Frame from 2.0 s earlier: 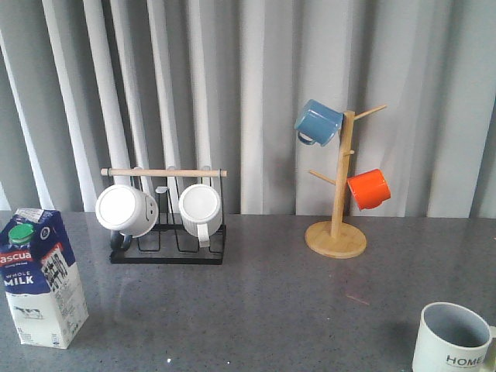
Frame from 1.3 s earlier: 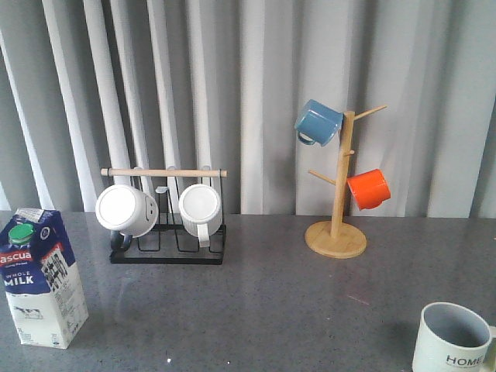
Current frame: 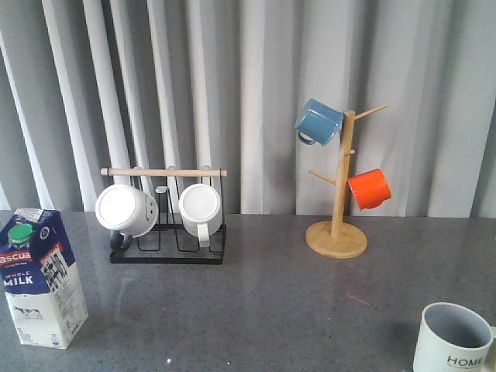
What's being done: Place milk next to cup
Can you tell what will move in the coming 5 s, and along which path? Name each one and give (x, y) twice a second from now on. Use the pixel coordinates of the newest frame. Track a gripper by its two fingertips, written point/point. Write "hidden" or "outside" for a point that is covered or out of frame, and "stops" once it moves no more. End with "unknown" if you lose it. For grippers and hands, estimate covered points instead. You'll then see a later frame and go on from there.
robot's left gripper: outside outside outside outside/(8, 234) stops

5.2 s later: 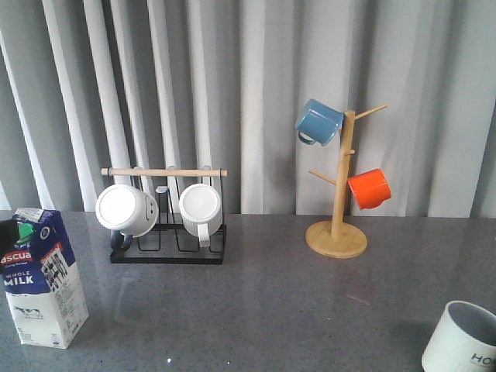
white HOME mug: (466, 342) (395, 321) (308, 319) (273, 326) stops
robot's left gripper: outside/(9, 235) outside/(9, 235) outside/(9, 235) outside/(9, 235) outside/(9, 235) outside/(9, 235) outside/(9, 235) outside/(9, 235) outside/(5, 212) outside/(25, 160) outside/(45, 195)
robot's right gripper: outside (448, 331)/(450, 331) (331, 310)/(336, 309) (314, 340)/(322, 340) (315, 346)/(337, 343) (363, 267)/(387, 257) outside outside stops

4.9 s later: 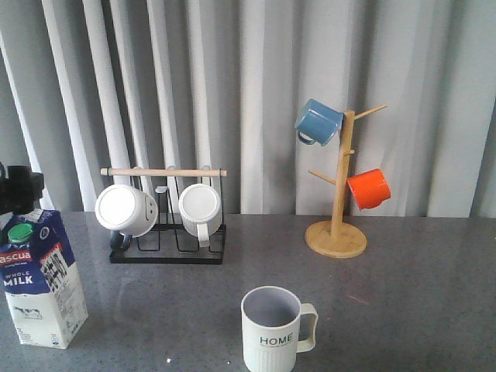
blue and white milk carton: (43, 279) (43, 279) (43, 279) (41, 270) (25, 226) (11, 216) (23, 214) (91, 205) (156, 243) (179, 263) (173, 268)
robot's left gripper: outside/(38, 182) (3, 218)/(51, 216) (12, 233)/(55, 230) (24, 239)/(49, 237) outside/(8, 178) outside outside (47, 172)/(73, 168) (133, 215)/(159, 216) (148, 228)/(175, 229) (150, 227)/(176, 229)

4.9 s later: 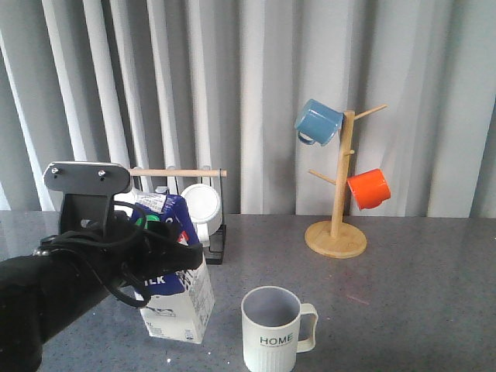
blue and white milk carton: (173, 268) (172, 268) (181, 293) (201, 307) (200, 305) stops
robot's left gripper: (150, 227)/(176, 229) (149, 227)/(176, 229) (163, 247)/(190, 250) (192, 265)/(218, 267) (183, 264)/(210, 262) (181, 266)/(217, 264) (178, 265)/(222, 264) (152, 163)/(181, 159) (119, 120)/(119, 120) (192, 91)/(192, 91) (110, 279)/(110, 279)

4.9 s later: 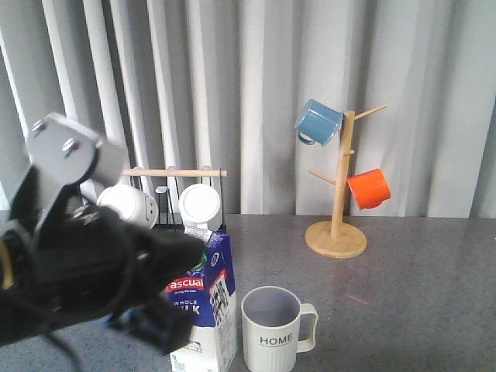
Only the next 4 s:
robot's left gripper: (188, 254)/(188, 254) outside outside stops

